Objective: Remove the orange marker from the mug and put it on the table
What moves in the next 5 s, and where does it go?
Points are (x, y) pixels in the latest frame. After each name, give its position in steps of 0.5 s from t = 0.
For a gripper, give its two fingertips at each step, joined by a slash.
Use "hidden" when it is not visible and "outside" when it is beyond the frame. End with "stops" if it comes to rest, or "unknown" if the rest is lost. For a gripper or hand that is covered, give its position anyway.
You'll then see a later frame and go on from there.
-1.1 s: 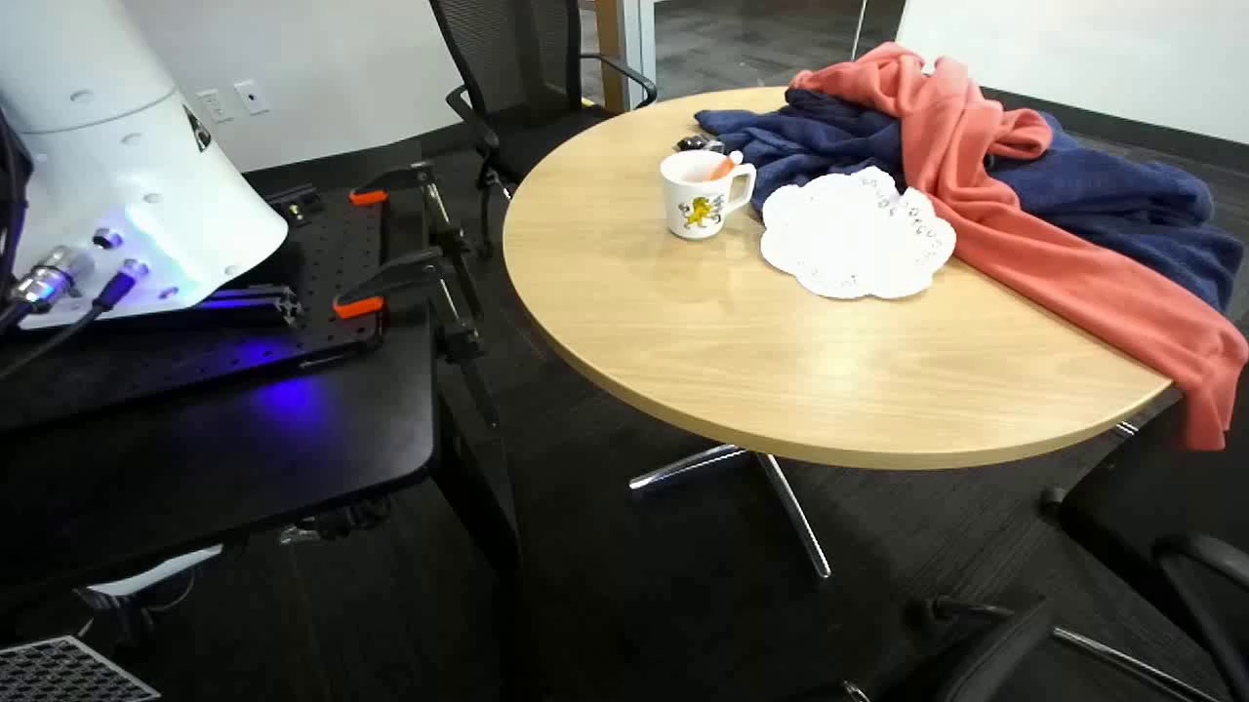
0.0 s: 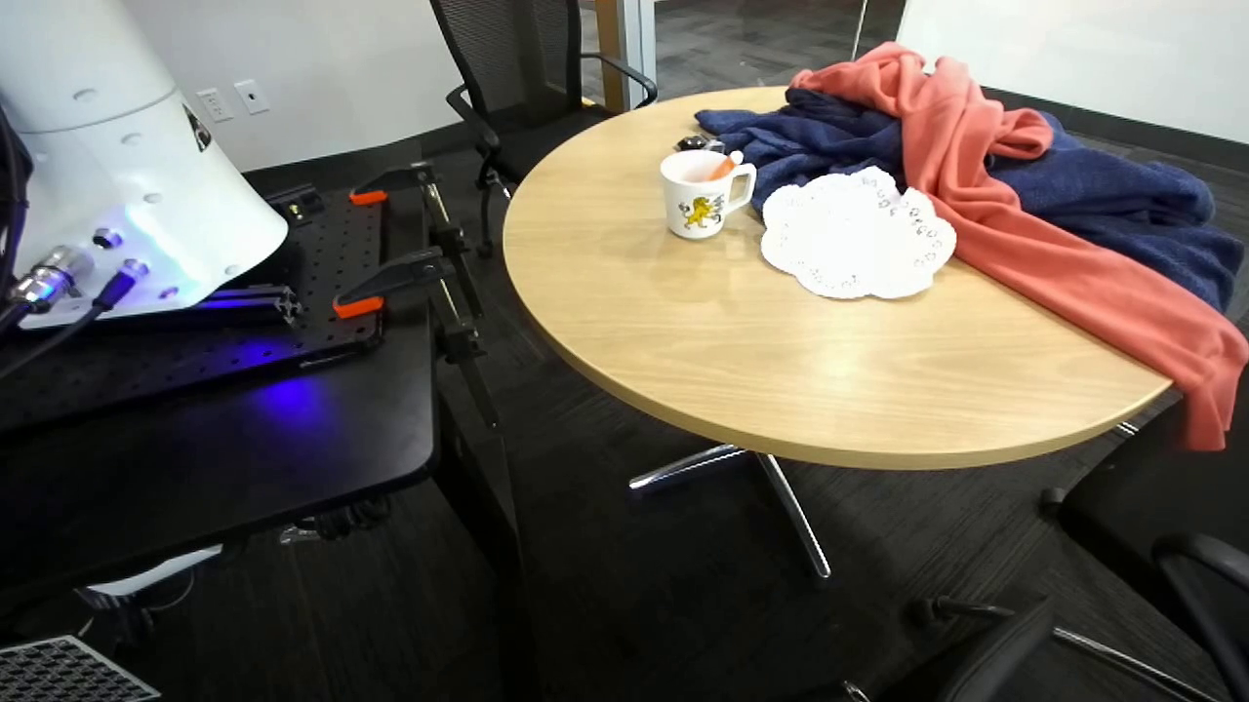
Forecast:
gripper: outside outside (682, 40)/(680, 12) (683, 43)/(684, 14) (671, 72)/(689, 39) (669, 112)/(690, 79) (680, 141)/(699, 110) (693, 156)/(707, 131) (705, 164)/(714, 147) (706, 174)/(712, 163) (712, 183)/(718, 171)

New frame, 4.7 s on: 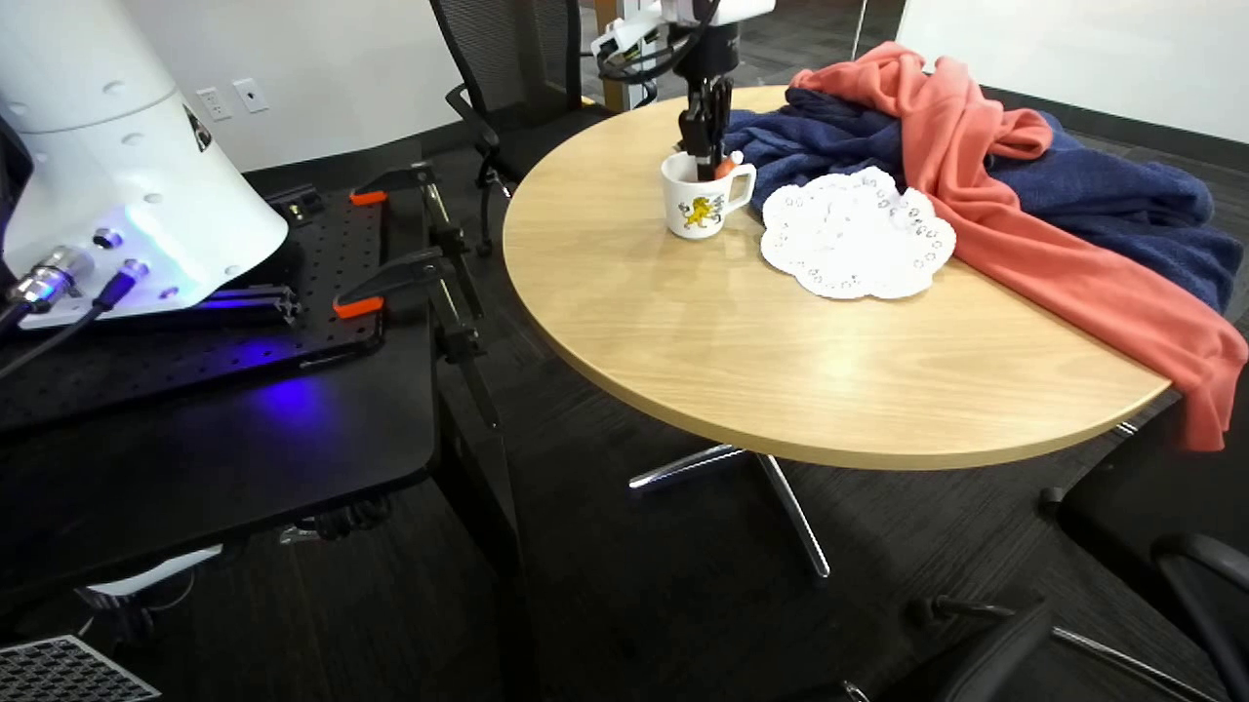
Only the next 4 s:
orange marker: (708, 185) (711, 184) (714, 162) (694, 97) (643, 86) (619, 128) (618, 153) (621, 174) (624, 195)
gripper: (707, 178)/(713, 167) (716, 185)/(720, 177) (720, 160)/(722, 155) (703, 84)/(704, 79) (647, 78)/(645, 74) (623, 120)/(620, 115) (623, 166)/(619, 162) (624, 163)/(613, 150) (637, 125)/(618, 107)

